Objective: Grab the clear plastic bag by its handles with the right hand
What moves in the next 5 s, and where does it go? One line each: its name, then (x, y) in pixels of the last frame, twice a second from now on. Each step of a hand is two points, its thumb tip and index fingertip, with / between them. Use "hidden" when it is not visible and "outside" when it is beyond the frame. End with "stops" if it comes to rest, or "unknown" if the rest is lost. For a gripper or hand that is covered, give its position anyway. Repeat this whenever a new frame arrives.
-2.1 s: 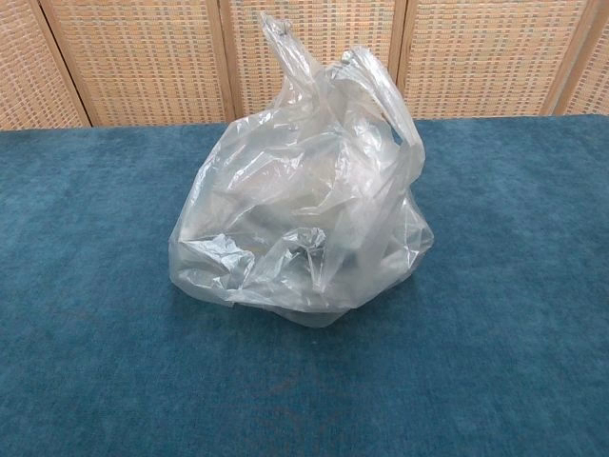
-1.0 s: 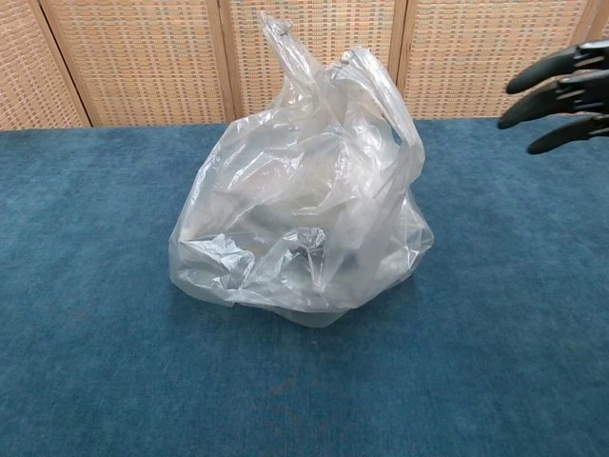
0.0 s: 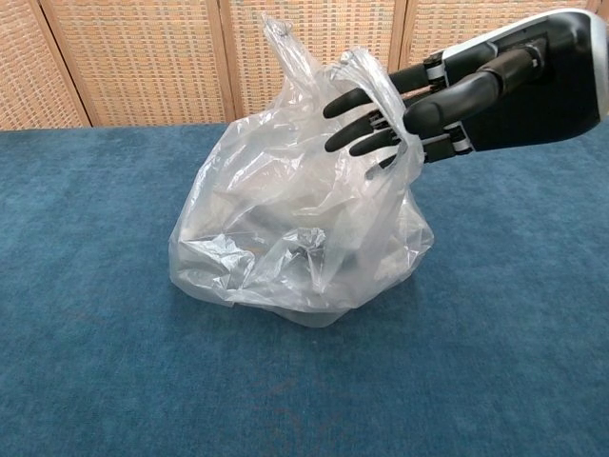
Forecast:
clear plastic bag: (304, 200) (304, 198) (302, 197) (301, 196) (301, 195) (301, 195) (302, 194) (304, 192) (304, 191) (305, 188) (306, 186)
right robot hand: (405, 120)/(324, 113) (346, 71)/(283, 103) (334, 46)/(276, 76) (325, 20)/(277, 43) (328, 1)/(270, 26) (333, 0)/(264, 20) (329, 0)/(262, 7) (352, 0)/(299, 0) (365, 0)/(316, 0) (377, 0)/(329, 0) (391, 0)/(347, 0)
left robot hand: outside outside outside outside outside outside outside outside outside (150, 56)/(186, 0) (237, 65)/(278, 3)

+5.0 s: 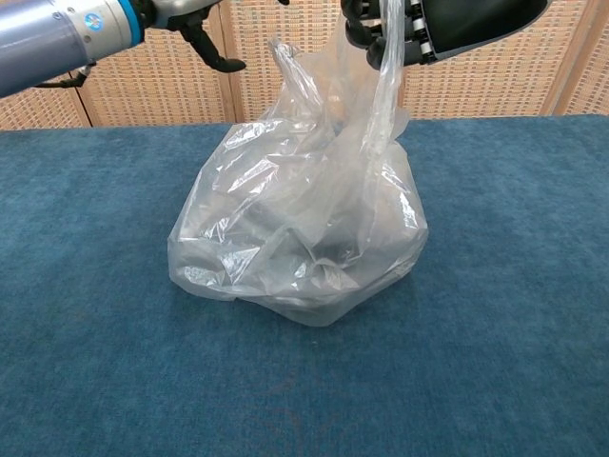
clear plastic bag: (306, 186) (307, 184) (304, 178) (286, 163) (284, 160) (274, 155) (280, 155) (287, 159) (294, 163) (305, 168) (308, 169)
right robot hand: (392, 0)/(348, 0) (409, 0)/(367, 0) (415, 0)/(373, 0) (402, 0)/(359, 0) (400, 0)/(355, 0) (396, 0)/(354, 0) outside outside outside outside outside
left robot hand: (245, 66)/(286, 3) (277, 78)/(288, 54) (239, 35)/(246, 6) outside outside outside outside outside outside outside outside

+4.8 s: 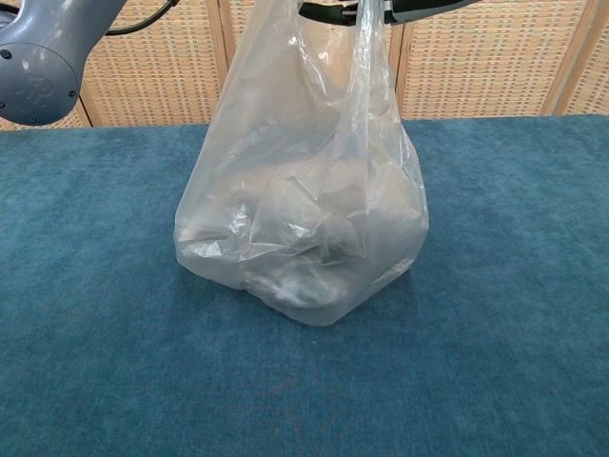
clear plastic bag: (307, 169) (308, 169) (307, 170) (306, 170) (305, 170) (305, 171) (311, 176) (314, 178) (316, 177) (318, 178) (321, 177)

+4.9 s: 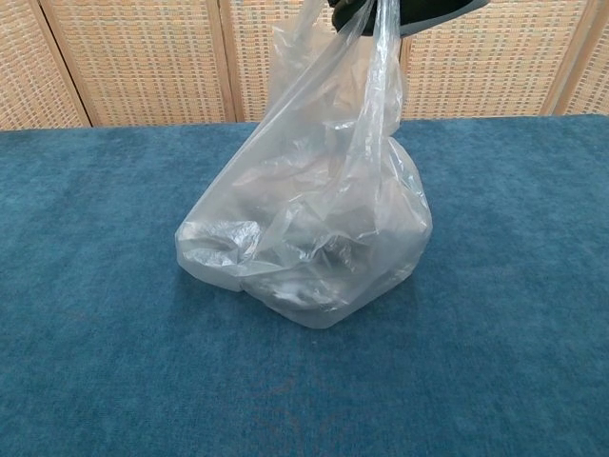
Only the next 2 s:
clear plastic bag: (320, 178) (325, 173) (328, 167) (334, 157) (330, 140)

